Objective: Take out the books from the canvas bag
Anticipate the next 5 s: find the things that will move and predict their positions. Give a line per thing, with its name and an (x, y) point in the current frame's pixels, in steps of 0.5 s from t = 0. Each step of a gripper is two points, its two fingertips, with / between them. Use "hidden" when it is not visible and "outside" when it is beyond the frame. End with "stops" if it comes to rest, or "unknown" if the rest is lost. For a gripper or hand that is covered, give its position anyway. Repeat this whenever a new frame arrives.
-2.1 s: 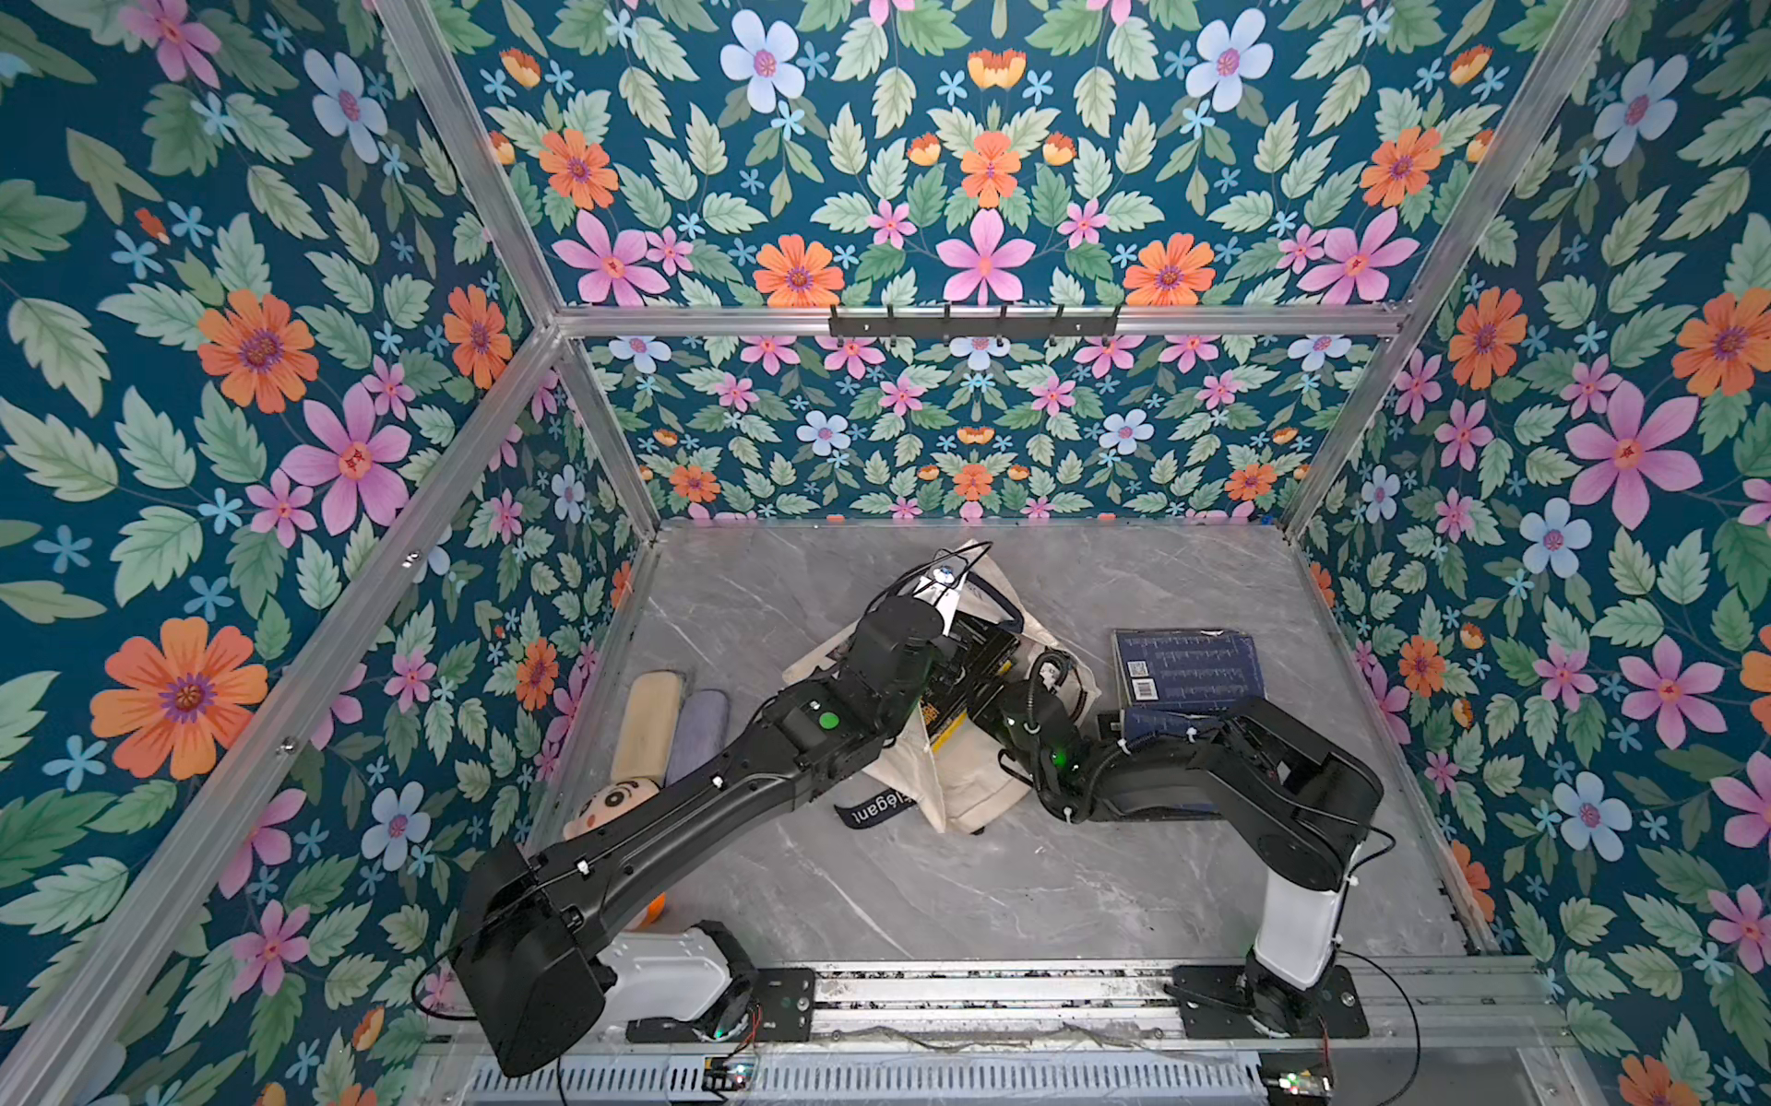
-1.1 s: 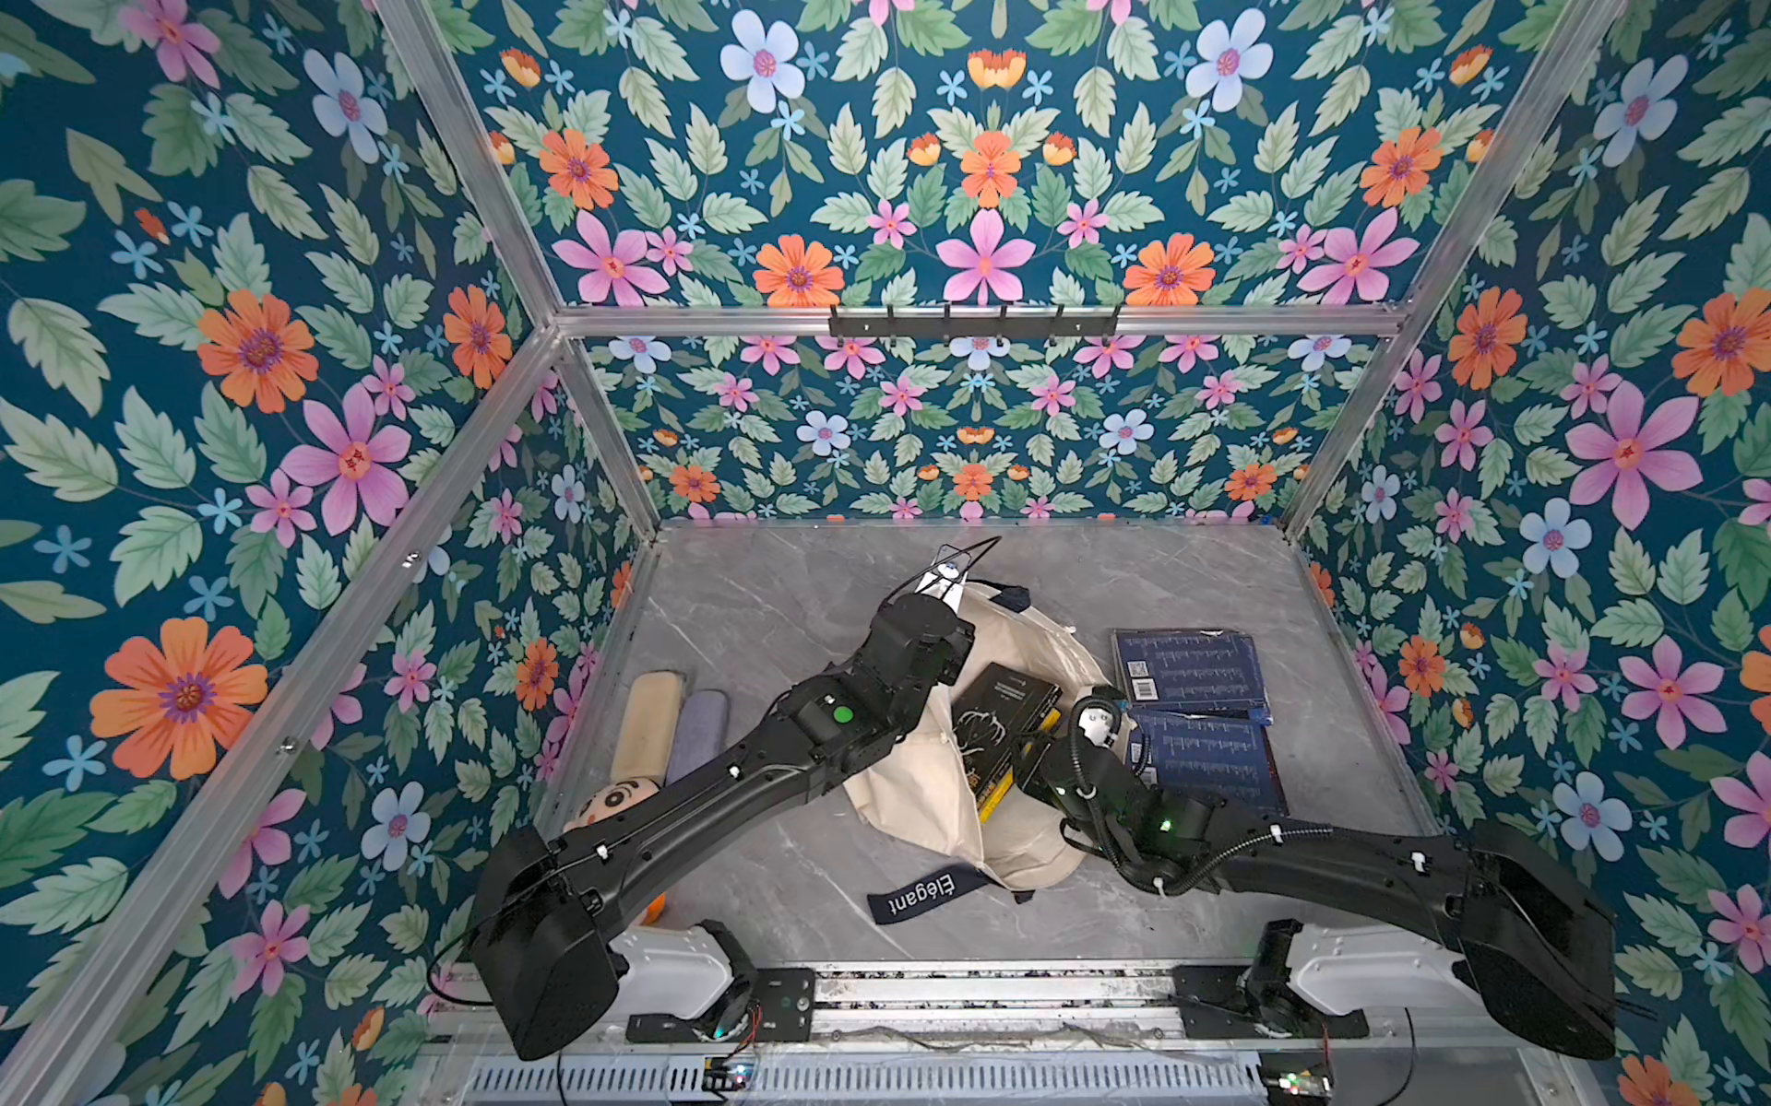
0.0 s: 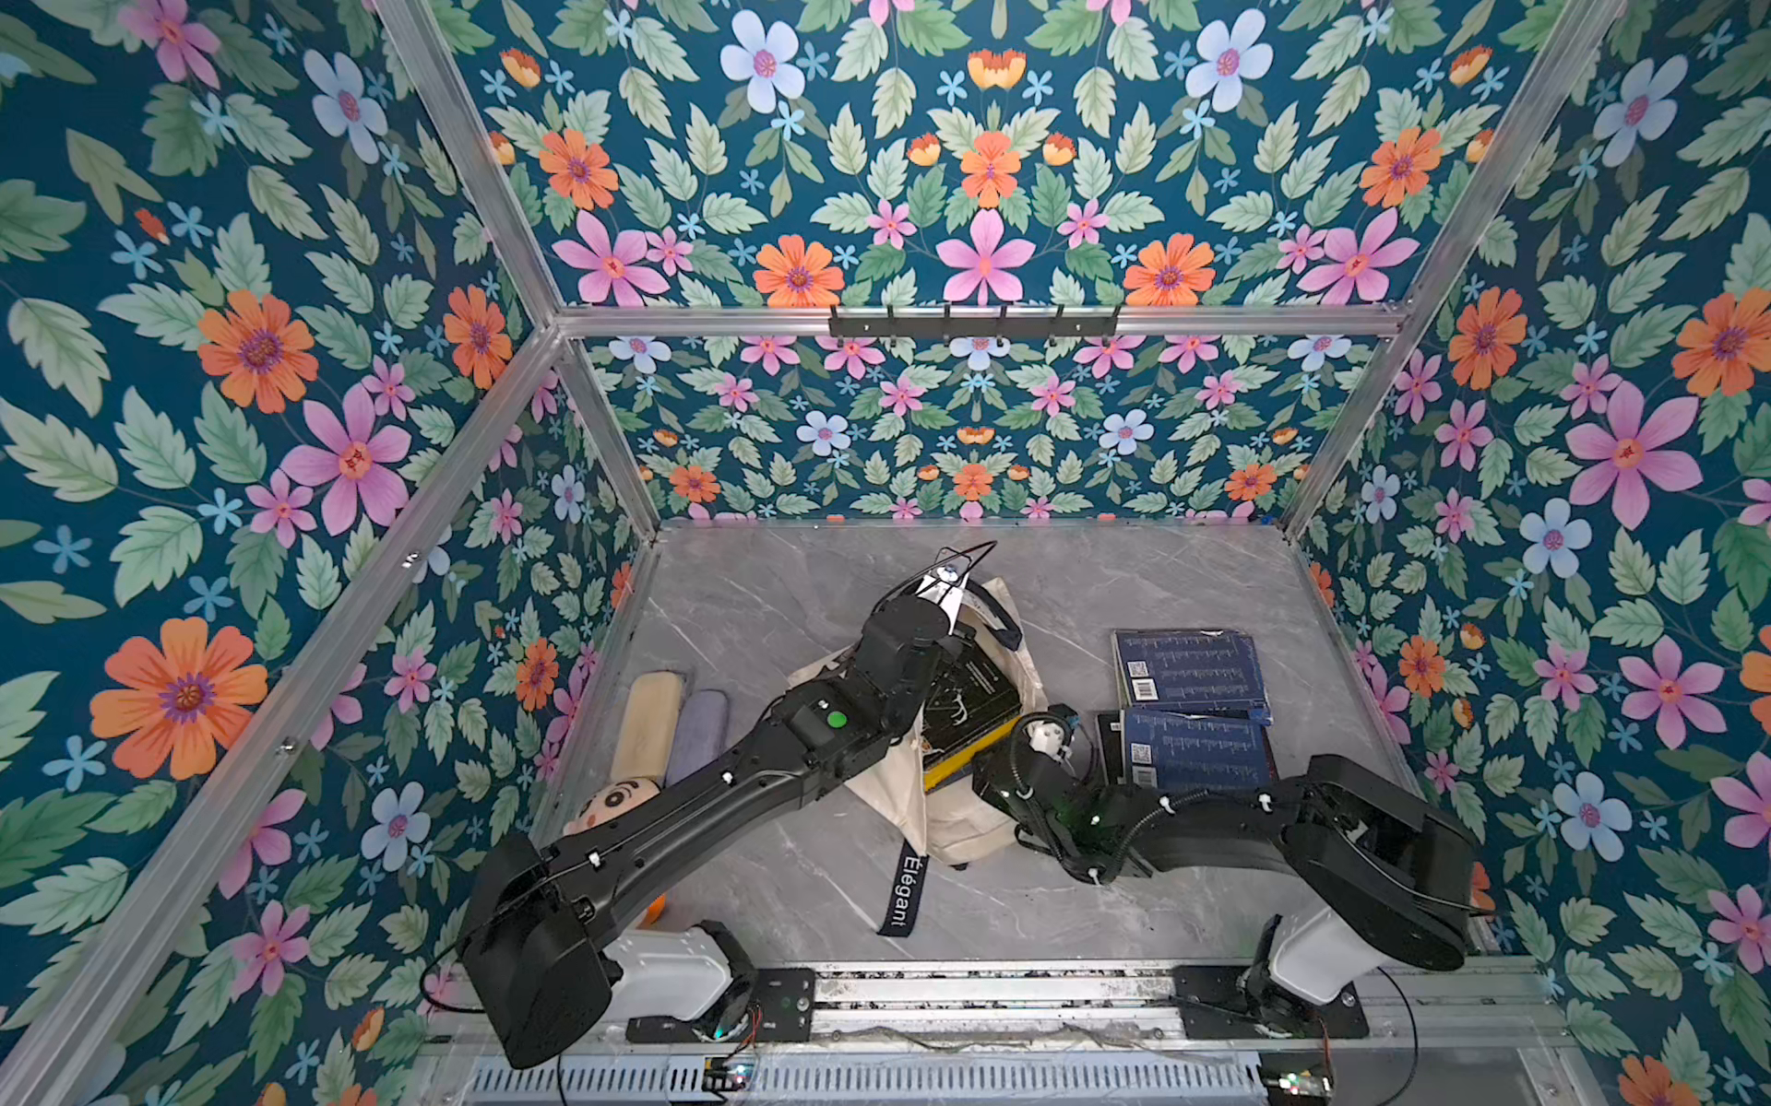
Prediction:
right gripper: (982, 760)/(974, 782) (991, 738)/(982, 760) (990, 737)/(978, 761) (979, 742)/(967, 764) (947, 743)/(936, 765) (933, 737)/(921, 759) (919, 741)/(909, 763) (885, 769)/(877, 791) (896, 788)/(891, 813) (902, 854)/(888, 846) (894, 846)/(876, 836)

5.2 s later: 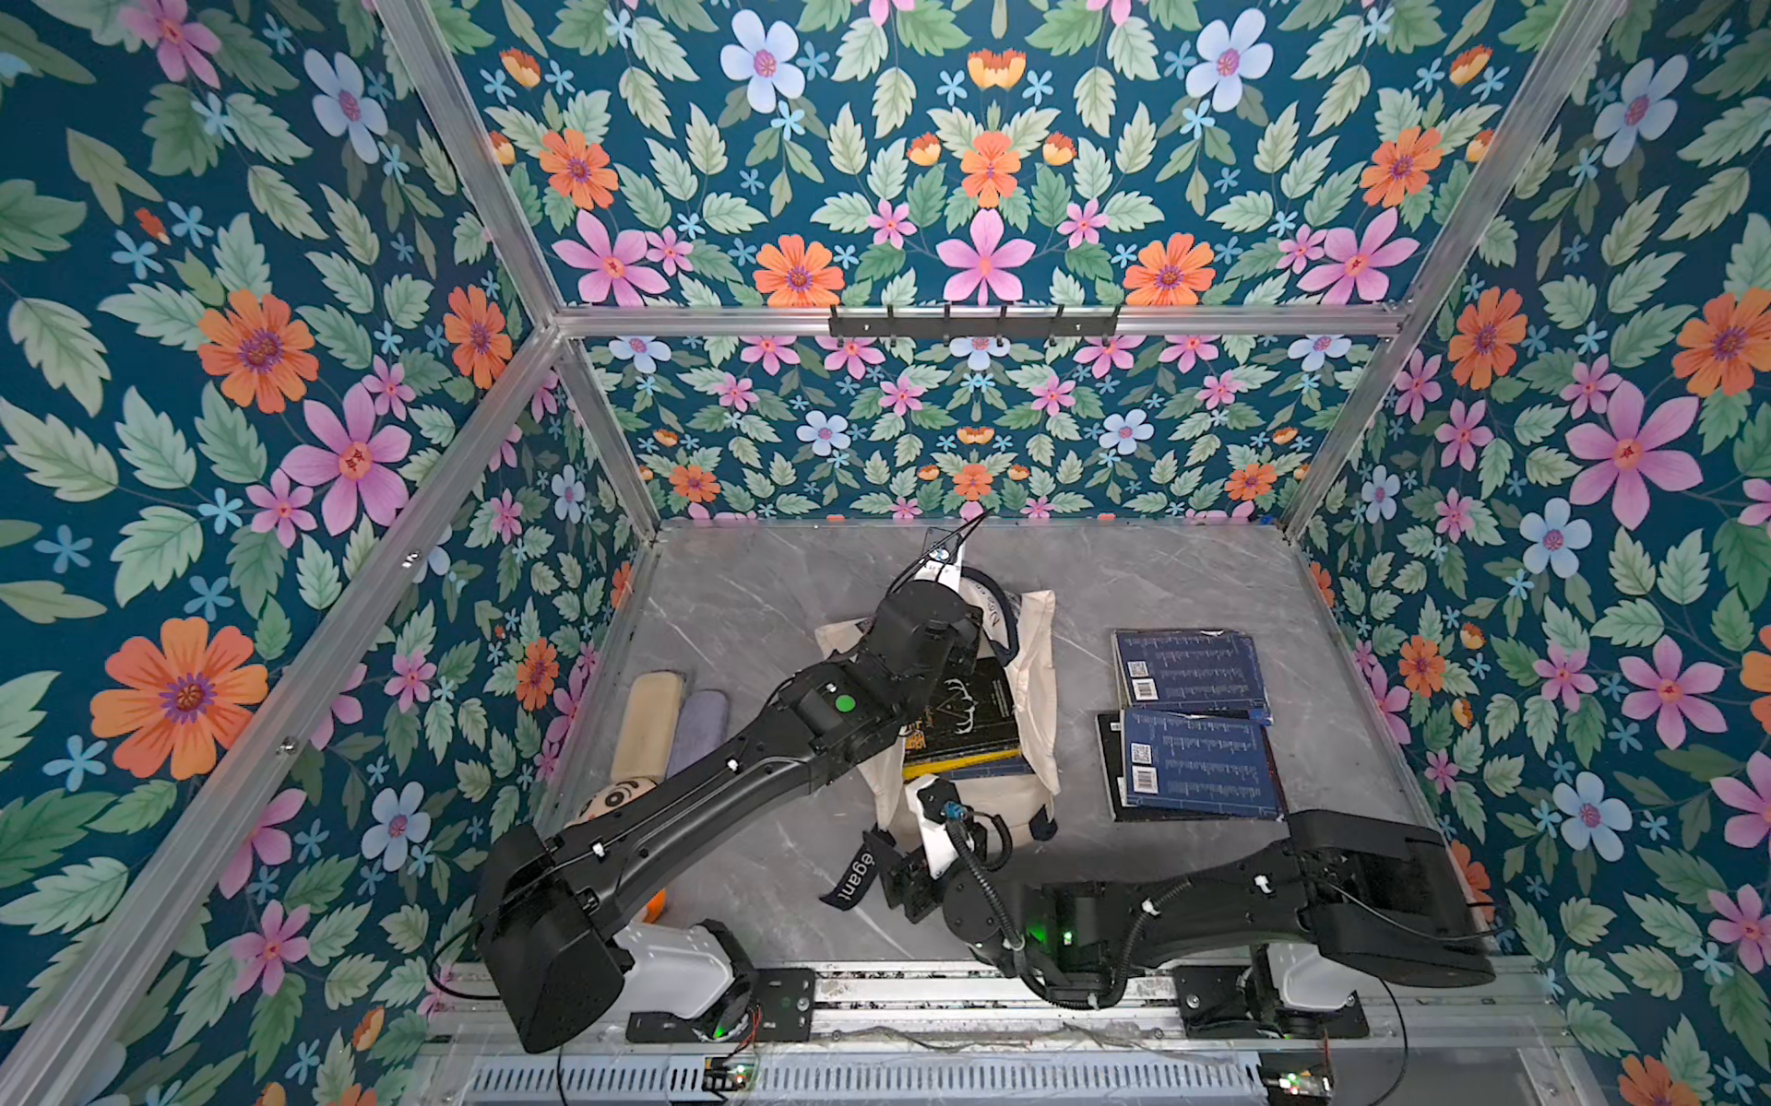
left gripper: (949, 644)/(960, 650) (947, 649)/(958, 655) (934, 661)/(945, 666) (925, 668)/(937, 673) stops
right gripper: (891, 843)/(872, 832) (914, 818)/(893, 806) (923, 778)/(900, 773) (928, 748)/(906, 752) (940, 731)/(917, 742) (946, 719)/(923, 735) (943, 718)/(921, 739) (947, 704)/(928, 726) (941, 711)/(921, 732) (923, 738)/(902, 758) (911, 746)/(889, 766)

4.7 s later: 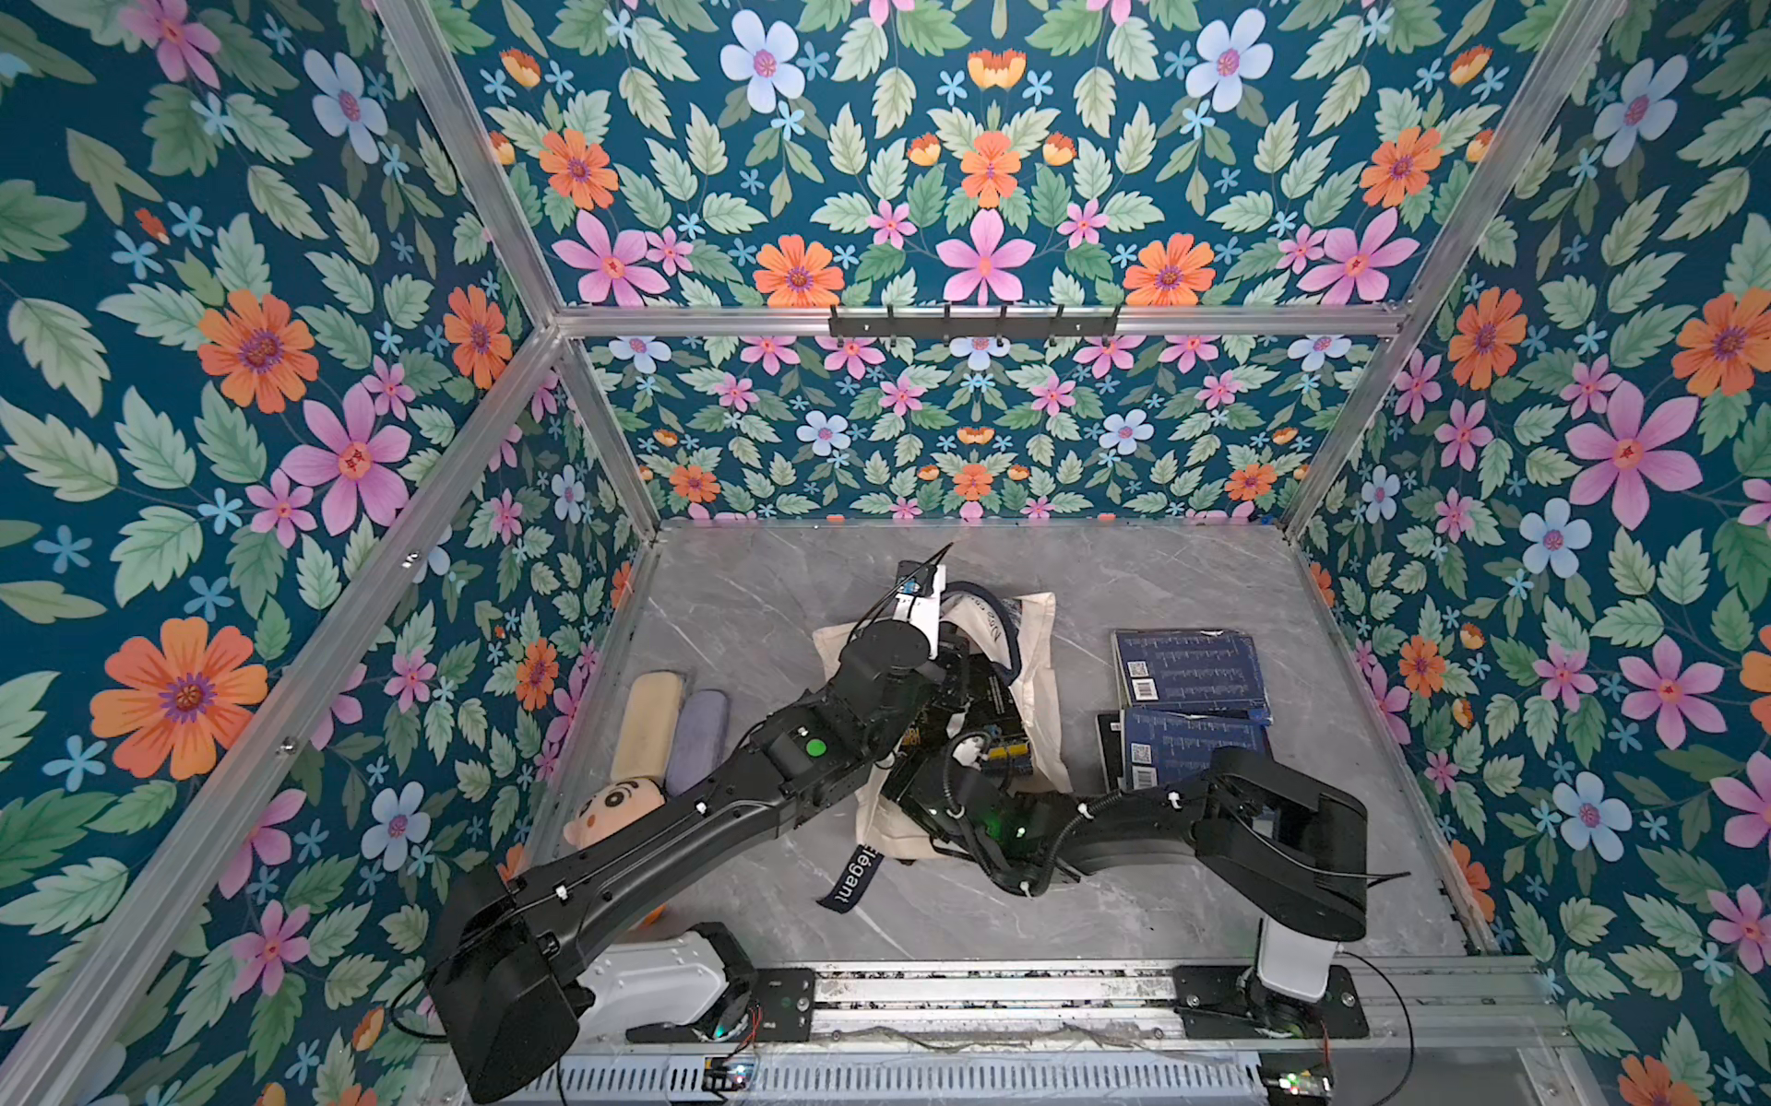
cream canvas bag: (946, 719) (950, 717) (949, 703) (937, 691) (923, 705) (921, 705) stops
right gripper: (916, 749)/(894, 769) (907, 744)/(885, 763) (910, 732)/(889, 752) (924, 737)/(907, 756) (939, 778)/(926, 795) (960, 788)/(949, 805) (987, 779)/(979, 798) (1031, 750)/(1003, 781) (1034, 746)/(996, 775) (1017, 747)/(987, 768) (998, 747)/(978, 759)

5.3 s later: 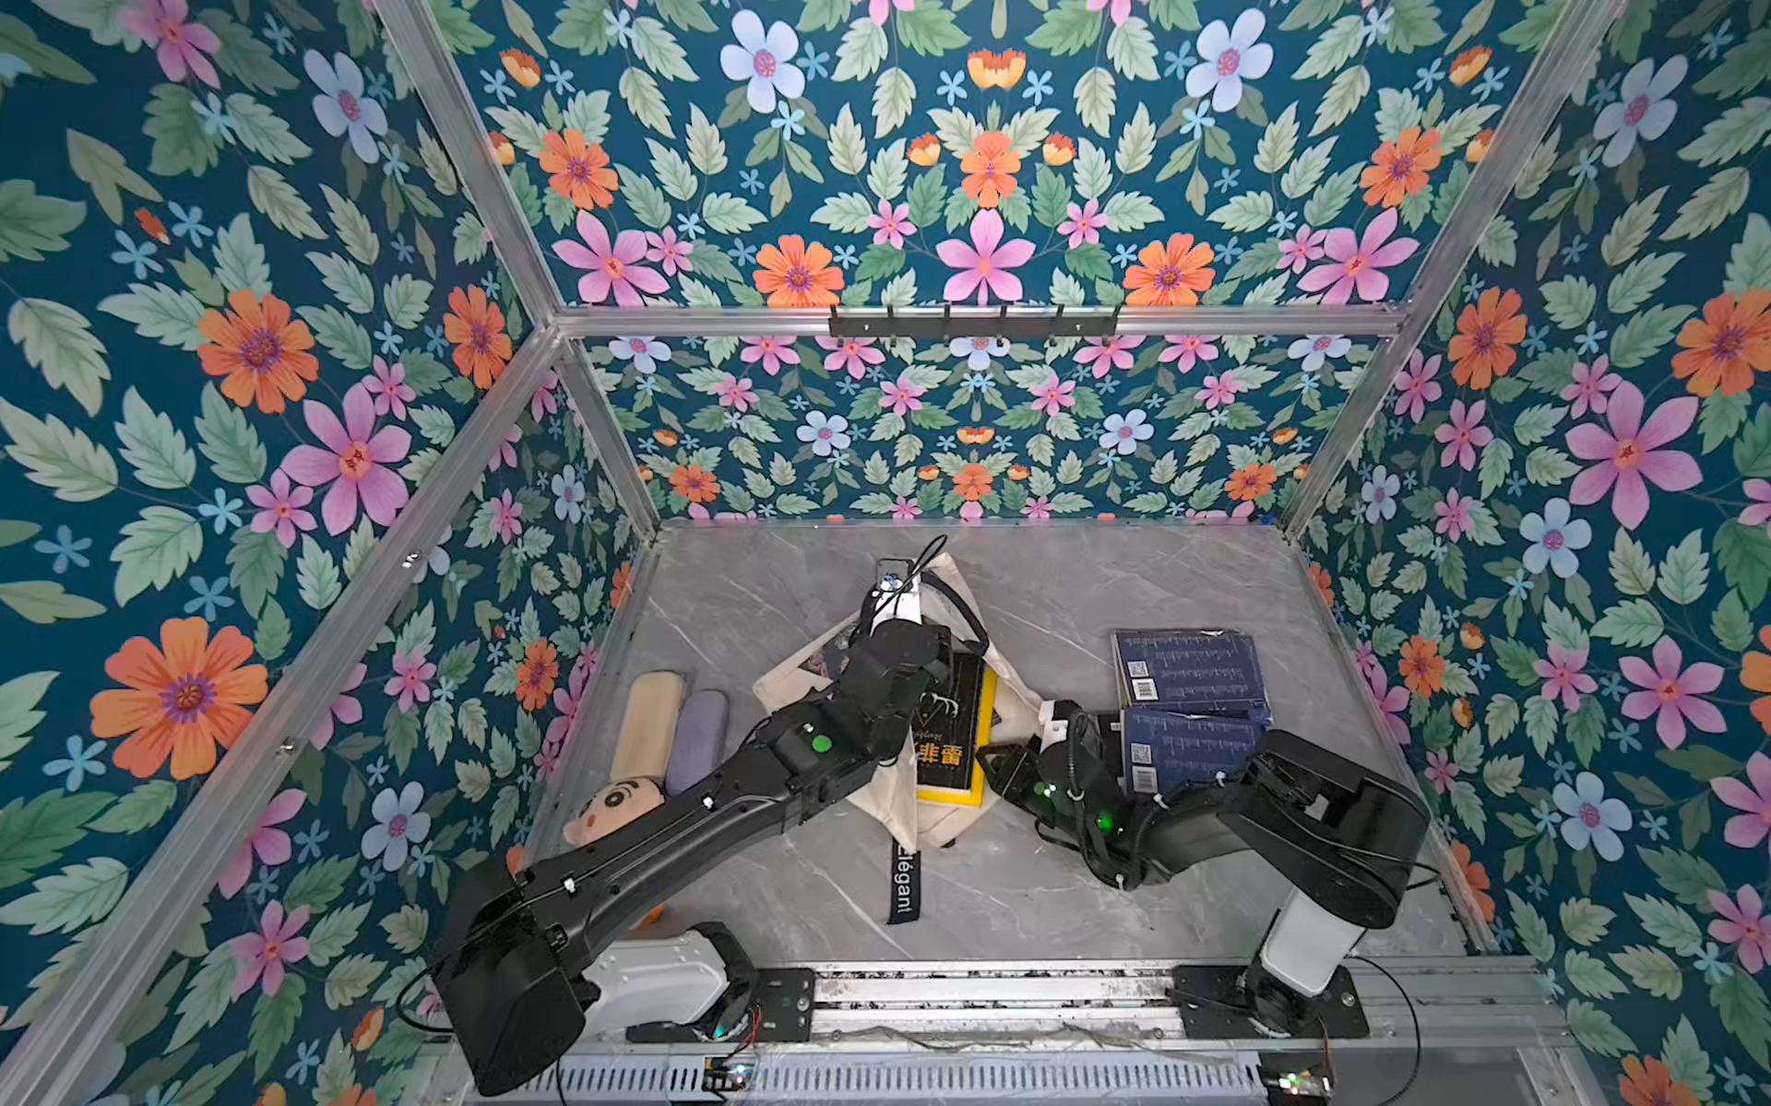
yellow book: (941, 730) (933, 727) (931, 727) (936, 733) (950, 747) (948, 753) (950, 746) (986, 741) (1103, 719) (1210, 717) (1219, 734)
right gripper: (988, 747)/(974, 755) (974, 741)/(960, 749) (972, 743)/(960, 751) (973, 751)/(963, 759) (975, 763)/(967, 771) (970, 755)/(962, 761) (974, 751)/(966, 755) (1014, 749)/(1005, 752) (1123, 739)/(1116, 737) (1213, 743)/(1208, 738) (1221, 761)/(1216, 755)

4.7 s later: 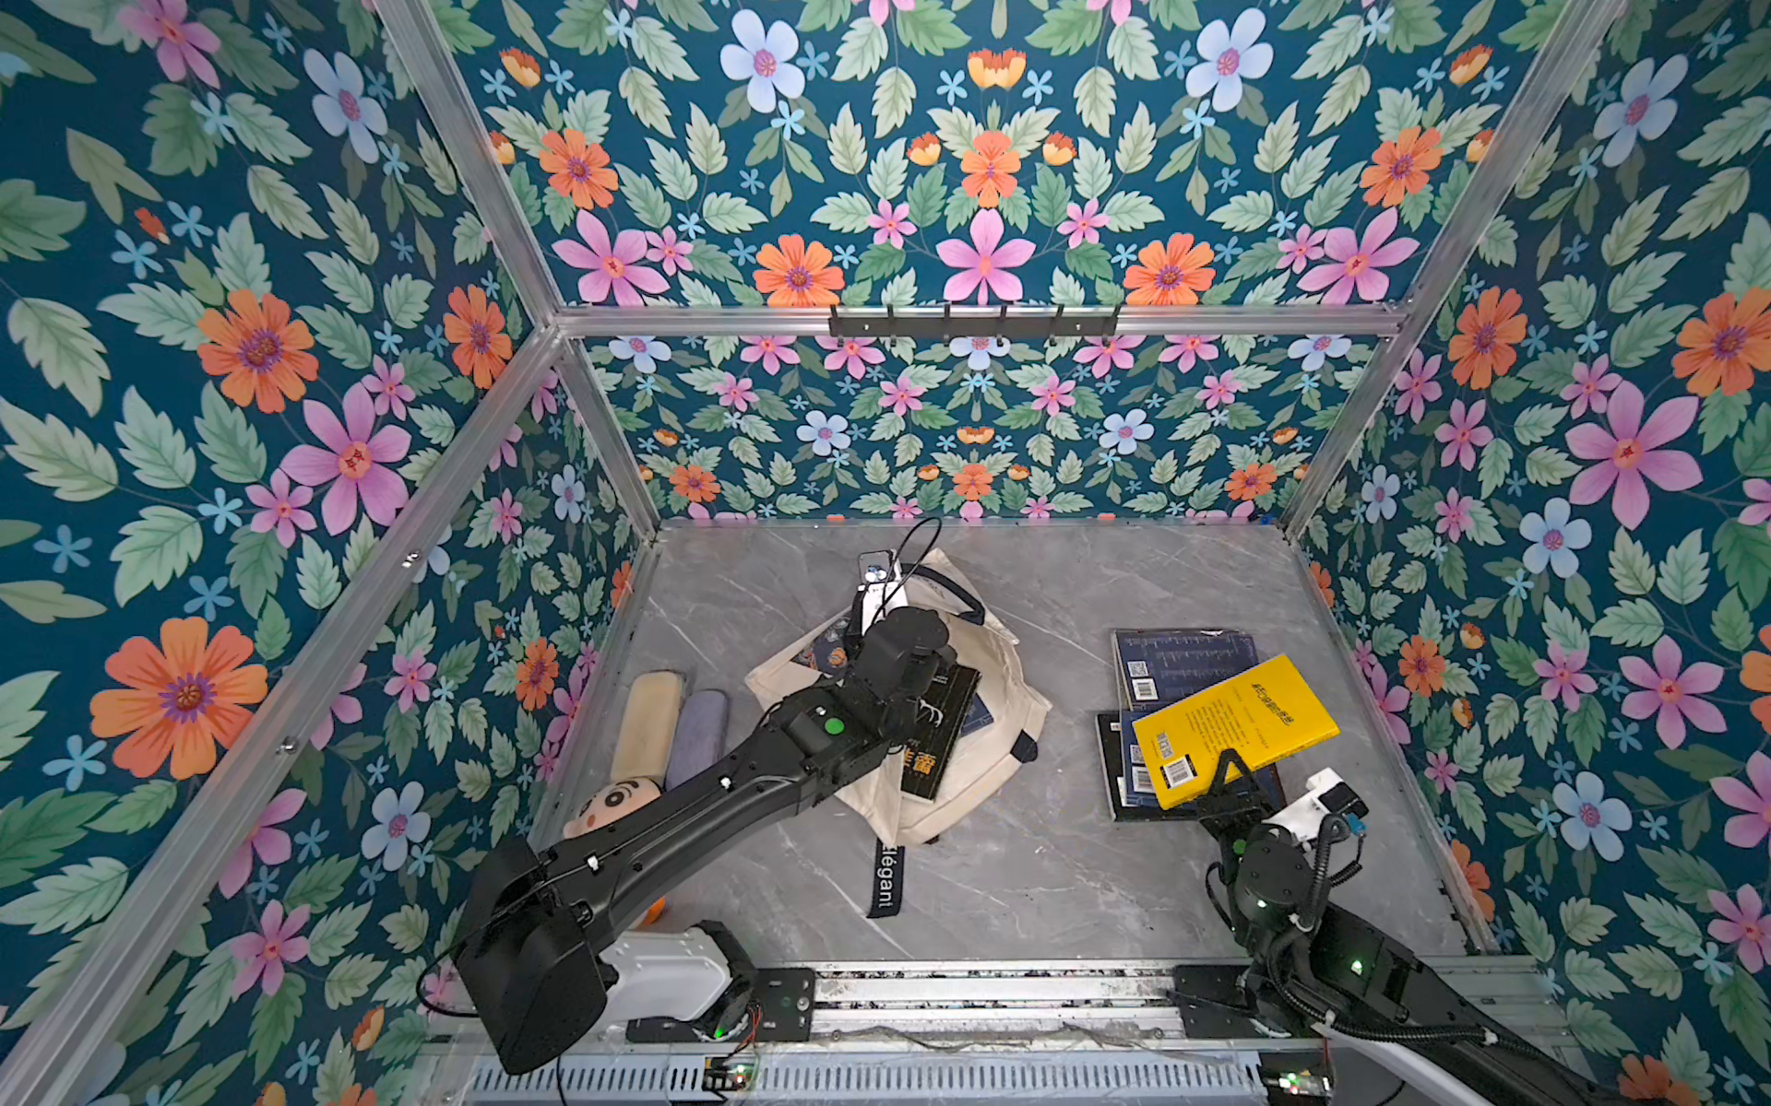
yellow book: (1234, 730) (1207, 738) (1207, 749) (1196, 755) stops
right gripper: (1231, 755)/(1226, 749) (1212, 766)/(1207, 760) (1215, 774)/(1209, 769) (1199, 767)/(1190, 762) (1195, 758)/(1175, 751) (1188, 743)/(1153, 735) (1094, 737)/(1059, 735) (992, 736)/(965, 754) (965, 729)/(941, 760) (952, 716)/(929, 744) (947, 705)/(929, 730)

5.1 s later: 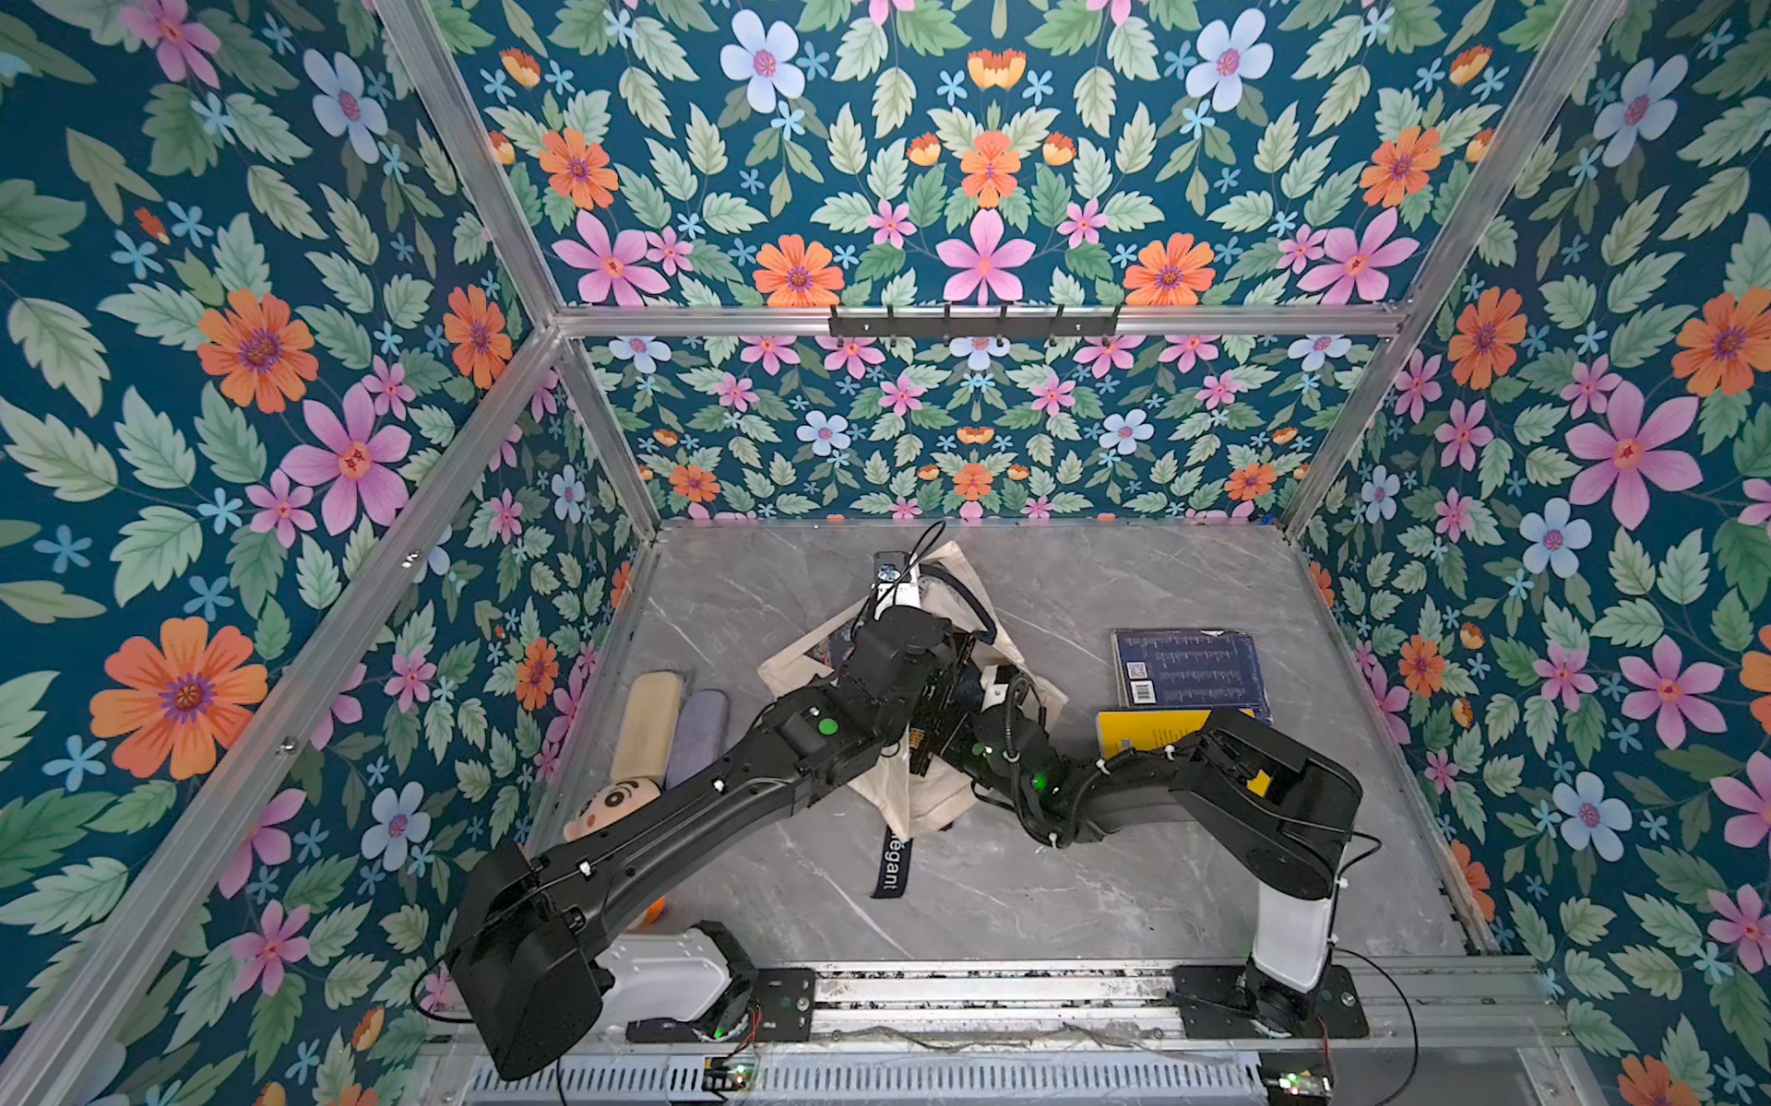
black book with orange title: (935, 700) (938, 696) (1019, 688) (1173, 649) (1206, 644) (1213, 636) (1205, 650) (1198, 664) stops
right gripper: (946, 702)/(930, 727) (956, 714)/(948, 725) (1066, 727)/(1057, 735) (1177, 717)/(1168, 719) (1200, 693)/(1192, 696) (1196, 680)/(1188, 683) (1187, 680)/(1178, 682) (1186, 677)/(1172, 681) (1195, 675)/(1169, 685) (1205, 672)/(1171, 687) (1198, 647)/(1162, 666)

